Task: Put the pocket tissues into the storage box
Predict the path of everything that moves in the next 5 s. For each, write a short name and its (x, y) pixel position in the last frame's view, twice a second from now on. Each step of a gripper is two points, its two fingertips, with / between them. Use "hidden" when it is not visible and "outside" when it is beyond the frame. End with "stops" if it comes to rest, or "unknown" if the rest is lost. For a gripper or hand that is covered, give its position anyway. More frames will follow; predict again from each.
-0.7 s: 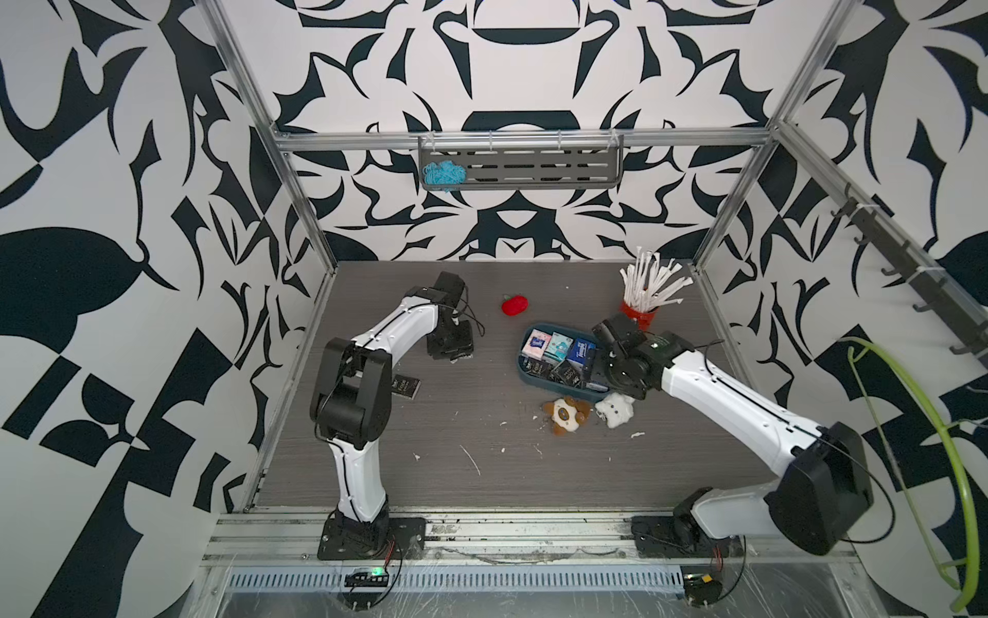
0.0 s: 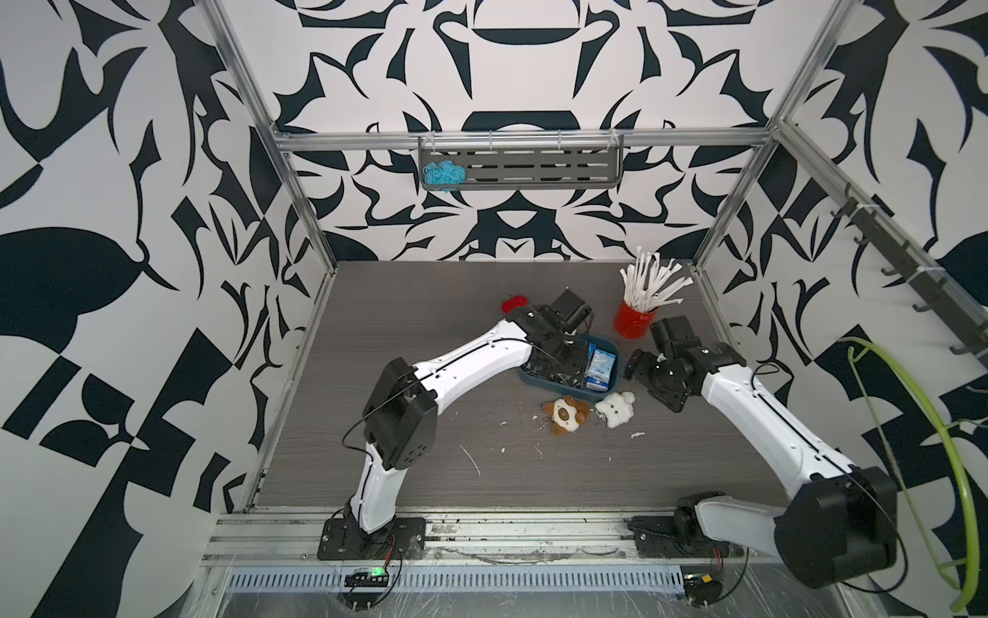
black pocket tissue pack: hidden (404, 385) hidden hidden hidden (404, 385) (406, 384) (421, 377) (463, 356) (532, 350) hidden
robot's left gripper: (561, 364)/(582, 368) (582, 371)/(604, 378) (557, 372)/(597, 383) (486, 353)/(528, 348) (404, 393)/(440, 370) (385, 407)/(411, 376) (394, 402)/(414, 374) (404, 384)/(412, 372) (439, 361)/(452, 349) (532, 329)/(548, 322) (572, 355)/(589, 350)
robot's right gripper: (626, 372)/(657, 394) (632, 370)/(661, 392) (628, 365)/(658, 385) (591, 357)/(621, 371) (567, 352)/(597, 363) (554, 350)/(583, 357) (550, 348)/(579, 353) (552, 351)/(582, 354) (580, 357)/(610, 366) (612, 352)/(641, 367) (620, 355)/(650, 371)

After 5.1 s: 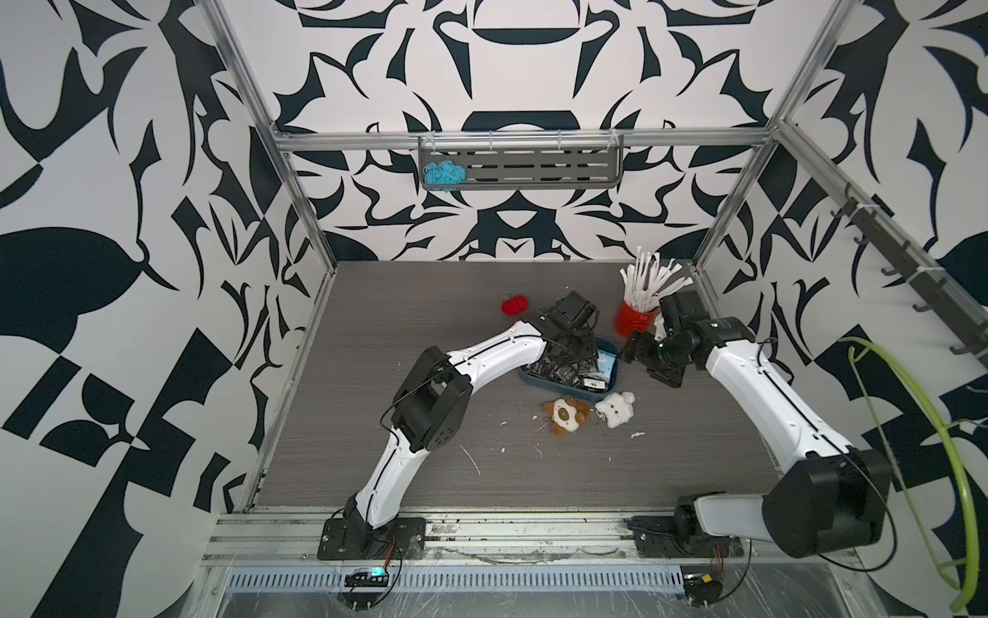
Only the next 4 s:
robot's left gripper: (576, 357)/(596, 352) (542, 358)/(572, 348) (478, 360)/(505, 344) (472, 354)/(500, 338) (438, 355)/(474, 336) (357, 375)/(396, 360) (362, 354)/(399, 344) (372, 354)/(408, 348) (372, 352)/(409, 347)
robot's right gripper: (619, 356)/(649, 372) (595, 357)/(619, 370) (572, 346)/(593, 358) (548, 356)/(571, 363) (559, 343)/(586, 350) (632, 354)/(664, 362) (632, 341)/(664, 341) (629, 364)/(666, 364) (631, 356)/(668, 357)

